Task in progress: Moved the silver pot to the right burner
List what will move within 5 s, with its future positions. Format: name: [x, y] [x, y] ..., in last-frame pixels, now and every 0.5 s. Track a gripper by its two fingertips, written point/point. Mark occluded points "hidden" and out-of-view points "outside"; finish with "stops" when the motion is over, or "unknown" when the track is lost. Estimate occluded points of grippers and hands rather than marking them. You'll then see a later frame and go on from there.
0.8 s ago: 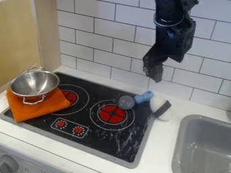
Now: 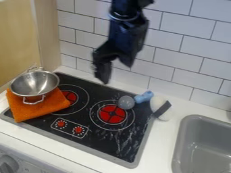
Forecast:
silver pot: [35, 85] [35, 85] [35, 85] [35, 85] [35, 85] [35, 85] [31, 86] [29, 87] [34, 79] [74, 80] [115, 92]
black robot gripper: [97, 77]/[106, 84] [75, 69]/[95, 75] [52, 61]/[84, 65] [44, 73]/[72, 80] [40, 81]/[66, 87] [40, 88]/[63, 92] [43, 91]/[55, 94] [45, 93]/[52, 95] [52, 84]/[59, 86] [92, 86]/[99, 89] [132, 101]/[139, 105]

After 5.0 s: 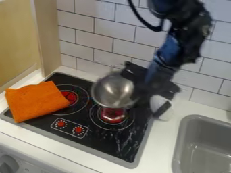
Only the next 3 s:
silver pot: [115, 92] [122, 103] [126, 112] [126, 118] [126, 121] stops
black robot gripper: [132, 101]/[139, 105] [139, 113]/[146, 118] [142, 124]/[150, 129] [139, 130]/[147, 136] [135, 132]/[148, 142] [133, 126]/[157, 141] [140, 118]/[169, 133]

